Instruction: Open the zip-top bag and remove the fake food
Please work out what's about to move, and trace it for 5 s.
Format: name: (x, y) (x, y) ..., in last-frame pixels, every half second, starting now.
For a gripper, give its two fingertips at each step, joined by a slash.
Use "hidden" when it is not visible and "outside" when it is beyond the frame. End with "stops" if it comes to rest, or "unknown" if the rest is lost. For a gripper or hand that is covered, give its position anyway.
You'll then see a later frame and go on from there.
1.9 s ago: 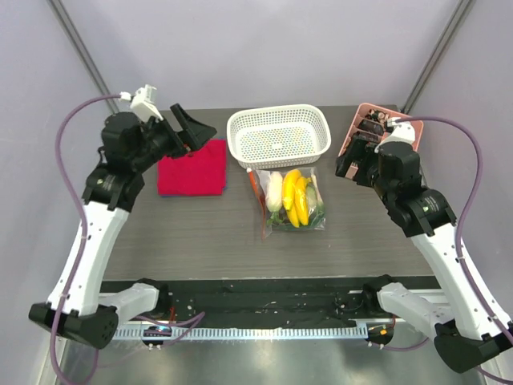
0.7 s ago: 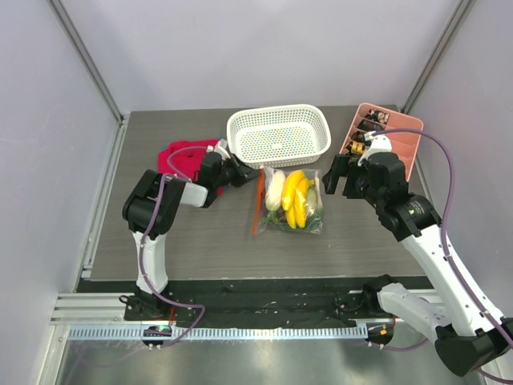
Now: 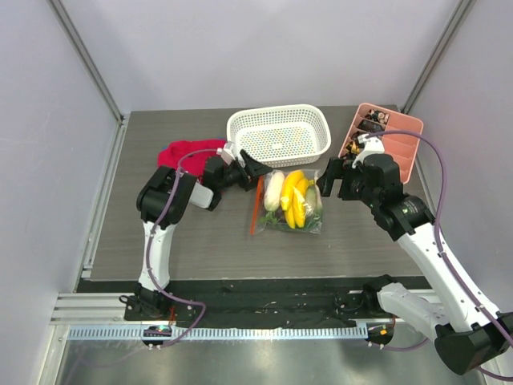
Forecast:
clear zip-top bag with orange zipper: (288, 201) (283, 202) (275, 201) (268, 203) (266, 208) (267, 211) (268, 211) (249, 210) (237, 208) stops
bunch of dark red grapes: hidden (265, 185) (260, 187) (255, 192) (255, 197) (255, 202) (256, 205) hidden hidden hidden hidden
white radish with green leaves: (273, 195) (273, 196) (272, 199) (264, 207) (263, 213) (264, 218) (267, 219) (237, 212) (220, 208) stops
bunch of yellow bananas: (294, 199) (294, 201) (291, 206) (284, 214) (284, 220) (285, 224) (287, 224) (258, 212) (242, 205) stops
robot's left gripper: (266, 179)/(273, 169) (272, 168)/(272, 168) (275, 168)/(275, 168) (281, 178)/(281, 178) (286, 184)/(286, 185) (276, 185)/(280, 189) (274, 187)/(274, 187) (271, 185)/(271, 185) (208, 191)/(230, 186) (185, 211)/(194, 193) (204, 195)/(205, 187)
robot's right gripper: (318, 182)/(347, 182) (314, 183)/(342, 182) (305, 181)/(331, 178) (287, 187)/(302, 177) (278, 196)/(283, 190) (284, 194)/(284, 194) (279, 199)/(288, 190) (276, 189)/(286, 177) (278, 192)/(288, 182) (277, 198)/(287, 188) (276, 199)/(286, 188)

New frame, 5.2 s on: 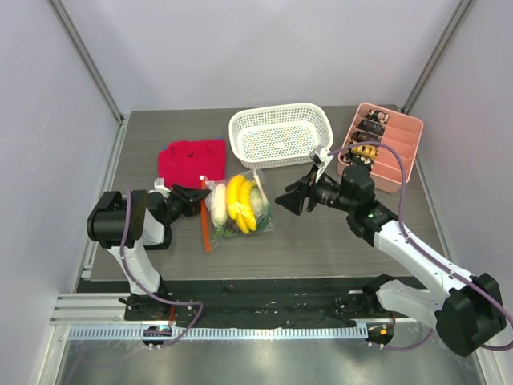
clear zip-top bag with orange zipper: (236, 207) (245, 201) (251, 190) (259, 203) (261, 210) (261, 213) (262, 215) (260, 213) (260, 214) (260, 214) (266, 217)
bunch of dark red grapes: hidden hidden (241, 183) (250, 192) hidden hidden (258, 197) (259, 198) (259, 199) stops
white radish with green leaves: (219, 208) (233, 202) (250, 196) (256, 208) (259, 214) (257, 215) (257, 217) (257, 218) (256, 220) (257, 220) (263, 221)
bunch of yellow bananas: (241, 204) (252, 204) (260, 207) (263, 221) (264, 227) (263, 229) (262, 232) (262, 233) (261, 234) (262, 234) (270, 234)
robot's left gripper: (208, 195)/(209, 190) (233, 176)/(233, 176) (272, 173)/(272, 173) (280, 191)/(280, 191) (284, 197)/(284, 197) (282, 192)/(289, 199) (298, 194)/(301, 201) (296, 178)/(303, 189) (299, 192)/(302, 199) (299, 197)/(300, 198) (287, 195)/(287, 195)
robot's right gripper: (276, 200)/(285, 189) (277, 193)/(289, 184) (278, 183)/(291, 174) (286, 200)/(299, 190) (288, 203)/(296, 194) (288, 201)/(288, 200) (288, 205)/(288, 205) (287, 208)/(287, 208) (286, 209)/(286, 209) (286, 208)/(286, 208) (296, 200)/(296, 200)

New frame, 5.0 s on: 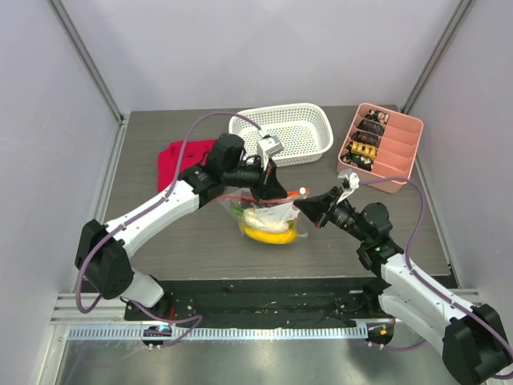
bunch of dark red grapes: (261, 202) hidden (262, 209) (261, 209) (258, 210) (256, 213) (256, 213) (256, 212) (257, 211) (261, 209) (263, 212)
white radish with green leaves: (263, 221) (264, 215) (260, 228) (260, 229) (259, 231) (259, 232) (258, 232) (257, 232) (258, 231) (264, 228) (268, 231)
bunch of yellow bananas: (270, 234) (269, 236) (272, 242) (273, 244) (272, 242) (272, 241) (271, 242) (272, 242) (273, 242) (279, 240) (283, 240)
robot's left gripper: (287, 195)/(287, 195) (289, 188)/(295, 195) (293, 195)/(297, 203) (289, 204)/(291, 209) (284, 201)/(284, 201) (282, 201)/(282, 201) (282, 202)/(282, 202) (287, 189)/(294, 198) (291, 191)/(293, 193) (287, 193)/(287, 193) (251, 210)/(252, 210)
robot's right gripper: (295, 201)/(295, 201) (292, 207)/(292, 207) (289, 210)/(289, 210) (288, 213)/(288, 213) (288, 211)/(293, 202) (283, 205)/(288, 197) (282, 201)/(282, 201) (282, 202)/(282, 202) (282, 203)/(282, 203) (289, 196)/(289, 196) (293, 196)/(293, 196)

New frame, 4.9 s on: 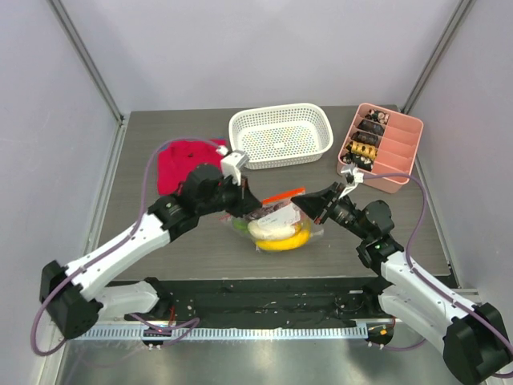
clear zip-top bag with orange zipper: (274, 222) (270, 227) (270, 227) (274, 225) (272, 225) (272, 226) (272, 233) (281, 227) (281, 229) (274, 229) (265, 223)
bunch of dark red grapes: (264, 211) (260, 220) (259, 221) (262, 210) (260, 213) (260, 214) (261, 223) (281, 221) (281, 221) (272, 225) (262, 207)
white radish with green leaves: (269, 230) (266, 237) (268, 237) (263, 231) (263, 233) (263, 234) (272, 242) (293, 239) (295, 240) (290, 240) (282, 228)
pink peach: (293, 216) hidden hidden (292, 220) (292, 221) (292, 221) (288, 222) (283, 206) (282, 206) (271, 205) (255, 208)
bunch of yellow bananas: (284, 239) (282, 244) (281, 245) (281, 244) (281, 245) (281, 245) (283, 250) (281, 252) (280, 253) (279, 252) (274, 245)
robot's left gripper: (260, 203)/(260, 203) (224, 233)/(224, 233) (216, 247)/(230, 246) (252, 184)/(262, 192) (268, 190)/(274, 196) (268, 198)/(274, 204) (265, 213)/(265, 213) (277, 206)/(277, 206) (277, 206)/(277, 206) (271, 211)/(271, 211) (248, 207)/(248, 207)
robot's right gripper: (294, 196)/(294, 196) (290, 198)/(290, 198) (290, 197)/(290, 197) (287, 200)/(287, 200) (287, 201)/(287, 201) (287, 202)/(287, 202) (283, 188)/(292, 181) (308, 193)/(328, 197) (281, 222)/(299, 221) (265, 216)/(281, 216) (265, 201)/(266, 201)

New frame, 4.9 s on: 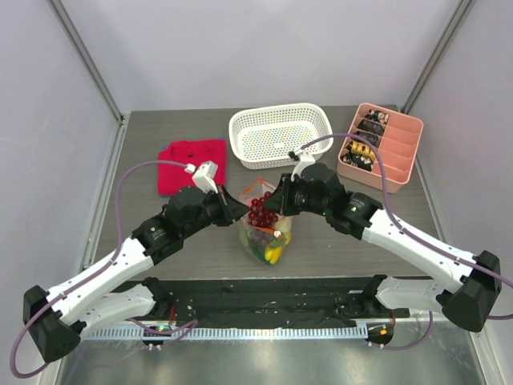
bunch of dark red grapes: (262, 212) (263, 166) (280, 132) (285, 139) stops
white radish with green leaves: (282, 229) (278, 225) (276, 225) (277, 224) (280, 224) (283, 225) (284, 225) hidden (281, 210) (278, 198) (294, 138)
pink peach: (256, 208) (253, 208) (252, 209) (253, 209) (256, 208) (258, 209) (259, 211) hidden (265, 201) (265, 206) (265, 208)
robot's left gripper: (249, 207)/(249, 207) (245, 207)/(245, 207) (245, 207)/(245, 207) (249, 207)/(249, 207) (255, 205)/(255, 205) (260, 205)/(260, 205) (262, 204)/(262, 204) (267, 208)/(267, 208) stops
robot's right gripper: (266, 203)/(267, 203) (261, 152)/(262, 152) (282, 119)/(283, 119) (282, 123)/(304, 127) (273, 166)/(293, 163) (266, 207)/(275, 205) (271, 215)/(283, 211) (281, 228)/(301, 223) (277, 220)/(295, 217) (271, 208)/(289, 205) (286, 135)/(305, 137)

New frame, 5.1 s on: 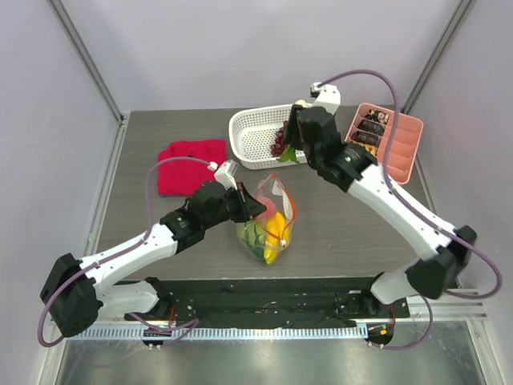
white radish with green leaves: (297, 126) (307, 139) (305, 144) (305, 144) (305, 144) (305, 144) (305, 144) (305, 144) hidden (305, 144) (305, 144)
pink peach: (265, 209) (264, 209) (263, 209) (263, 209) (261, 209) (259, 211) hidden (252, 199) (273, 132) hidden (261, 135)
robot's left gripper: (266, 207)/(266, 207) (263, 208)/(263, 208) (262, 208)/(262, 208) (262, 208)/(262, 208) (261, 208)/(261, 208) (251, 210)/(251, 210) (243, 215)/(243, 215) stops
robot's right gripper: (290, 128)/(309, 131) (299, 134)/(315, 135) (296, 135)/(318, 133) (275, 179)/(294, 174) (266, 210)/(278, 206) (251, 213)/(273, 204) (243, 215)/(261, 206) (246, 212)/(264, 202) (266, 142)/(286, 139) (252, 142)/(268, 139) (252, 145)/(276, 140)

